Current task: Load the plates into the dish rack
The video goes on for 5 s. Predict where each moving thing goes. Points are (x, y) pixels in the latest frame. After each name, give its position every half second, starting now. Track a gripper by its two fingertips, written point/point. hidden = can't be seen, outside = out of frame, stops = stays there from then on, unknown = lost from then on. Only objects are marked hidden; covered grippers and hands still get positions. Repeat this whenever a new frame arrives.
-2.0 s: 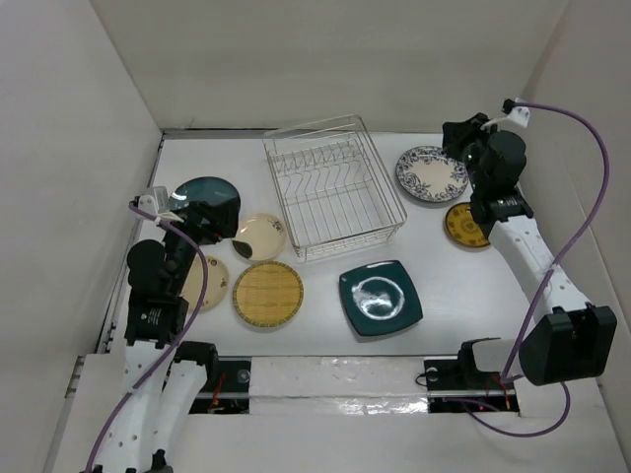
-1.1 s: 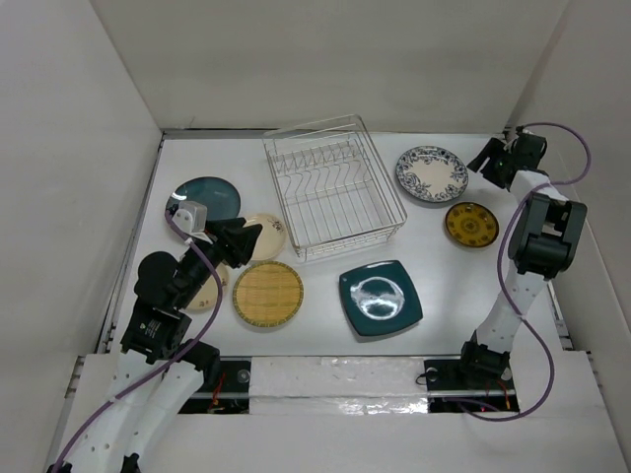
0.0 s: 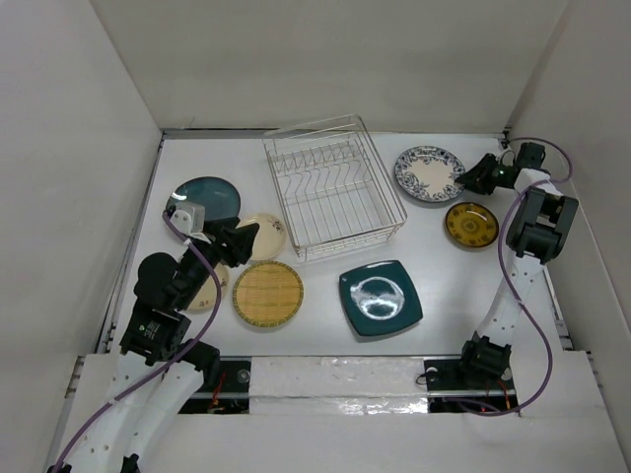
blue floral plate: (430, 174) (432, 173) (408, 104) (375, 115) (375, 130) (361, 145) stops
small yellow patterned plate: (471, 225) (471, 225) (471, 225) (471, 225) (471, 225) hidden (471, 225) (471, 224) (470, 222) (462, 183) (375, 62)
robot's right gripper: (455, 181)/(458, 185) (461, 181)/(461, 181) (481, 96)/(481, 96) (407, 110)/(407, 110) (401, 122)/(401, 122) (376, 134)/(385, 132) (435, 139)/(435, 139) (504, 226)/(510, 242) (484, 238)/(485, 245) (490, 194)/(490, 194) (398, 73)/(398, 73)

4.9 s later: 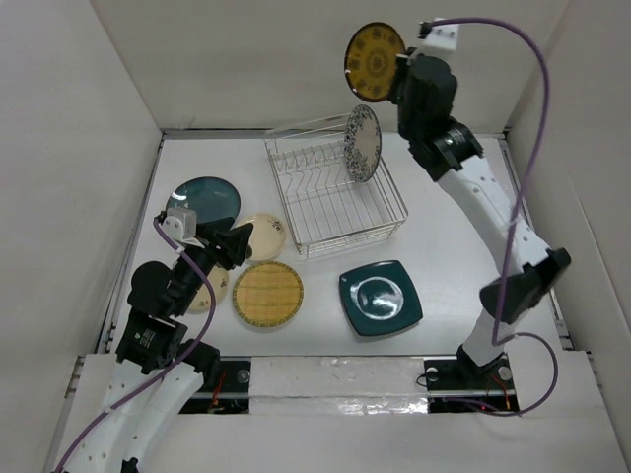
small yellow patterned plate: (375, 62) hidden hidden hidden (350, 156) stops
square teal plate: (381, 298) (381, 298) (381, 298) (381, 298) (381, 298) (381, 298) (372, 300) (352, 304) (346, 301) (353, 281) (342, 247)
robot's right gripper: (409, 68)/(409, 68) (366, 118)/(366, 118) (370, 126)/(370, 126) (365, 145)/(365, 145) (367, 149)/(373, 148) (407, 243)/(426, 250) (389, 277)/(400, 284) (377, 288)/(383, 293) (370, 294)/(370, 294) (382, 268)/(382, 268) (377, 254)/(377, 254)

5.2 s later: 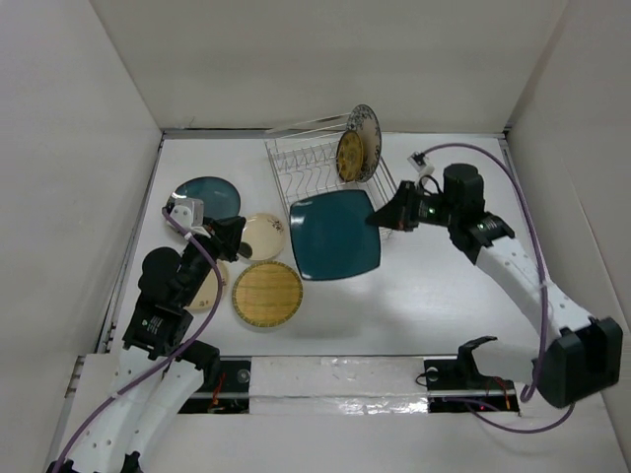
square teal plate: (335, 235) (344, 132) (351, 125) (344, 119) (346, 114) (343, 120) (343, 123) (347, 115) (350, 110) (347, 116) (341, 126)
robot's right gripper: (366, 219)/(366, 219) (370, 121)/(370, 121) (372, 114)/(372, 114) (361, 105)/(361, 105) (364, 104)/(364, 104) (358, 116)/(358, 116) (355, 122)/(355, 122) (361, 109)/(361, 109) (357, 106)/(357, 106) (356, 111)/(356, 111) (353, 121)/(353, 121)

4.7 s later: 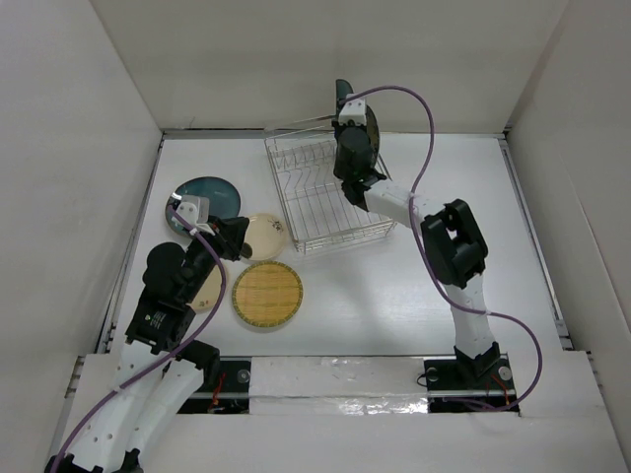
square teal plate: (345, 119) (338, 131) (341, 142) (342, 149) stops
woven bamboo plate: (268, 294) (268, 294) (268, 294) (268, 294) (268, 294) (268, 294) (269, 298) (279, 250) (308, 184) (335, 130) (329, 145)
robot's right gripper: (356, 115)/(356, 115) (352, 127)/(352, 127) (351, 147)/(352, 147) (353, 154)/(366, 155) (330, 193)/(330, 193) (306, 292)/(316, 290) (296, 292)/(296, 292) (312, 273)/(312, 273) (354, 125)/(354, 125) (352, 133)/(352, 133) (342, 147)/(342, 147)

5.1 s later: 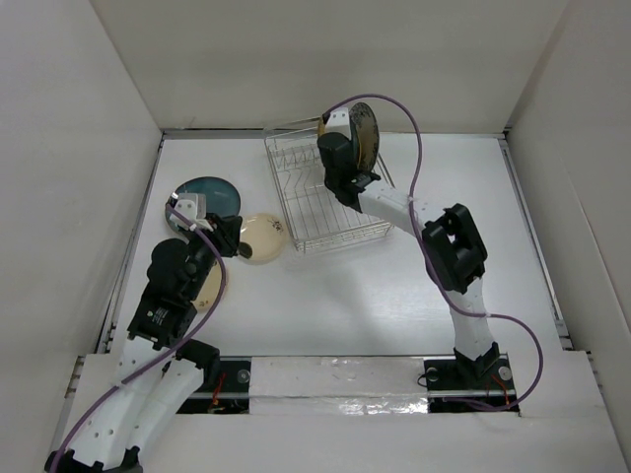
round teal plate: (203, 207) (203, 207) (203, 207) (203, 207) (203, 207) (205, 205) (207, 202) (202, 190) (214, 172) (232, 178) (240, 181)
robot's left gripper: (235, 216)/(240, 216) (227, 211)/(239, 210) (223, 200)/(240, 192) (169, 246)/(176, 229) (177, 234)/(182, 220) (181, 231)/(186, 218) (185, 219)/(185, 217) (180, 209)/(181, 207) (184, 188)/(184, 186) (206, 197)/(206, 195) (209, 201)/(210, 197)
robot's right gripper: (341, 147)/(341, 147) (336, 161)/(344, 161) (340, 148)/(353, 148) (334, 153)/(336, 152) (326, 157)/(329, 157) (326, 159)/(329, 158) (329, 156)/(332, 155) (323, 160)/(327, 159) (275, 171)/(298, 160) (257, 178)/(280, 169) (264, 175)/(265, 175)

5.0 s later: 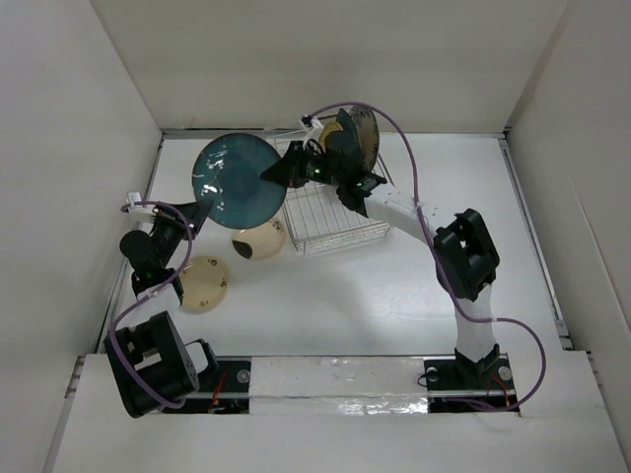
round teal plate: (240, 181) (276, 162) (324, 130) (326, 135) (316, 146) stops
cream plate with dark patch: (259, 237) (259, 237) (259, 237) (259, 237) (259, 237) (259, 237) (259, 237) (259, 237) (262, 235) (230, 205) (240, 191)
robot's left gripper: (209, 200)/(210, 197) (189, 195)/(204, 185) (224, 203)/(226, 203) (214, 207)/(220, 207) (213, 209)/(221, 208) (209, 216)/(225, 212) (217, 228)/(225, 224) (228, 238)/(239, 234) (239, 234)/(241, 233) (206, 206)/(208, 205) (207, 189)/(210, 188)
robot's right gripper: (263, 175)/(264, 175) (300, 154)/(301, 154) (354, 119)/(355, 119) (343, 132)/(344, 131) (328, 143)/(329, 143) (312, 142)/(333, 137) (331, 124)/(356, 120) (333, 128)/(356, 124) (332, 127)/(355, 124) (341, 127)/(341, 127) (280, 164)/(296, 145)

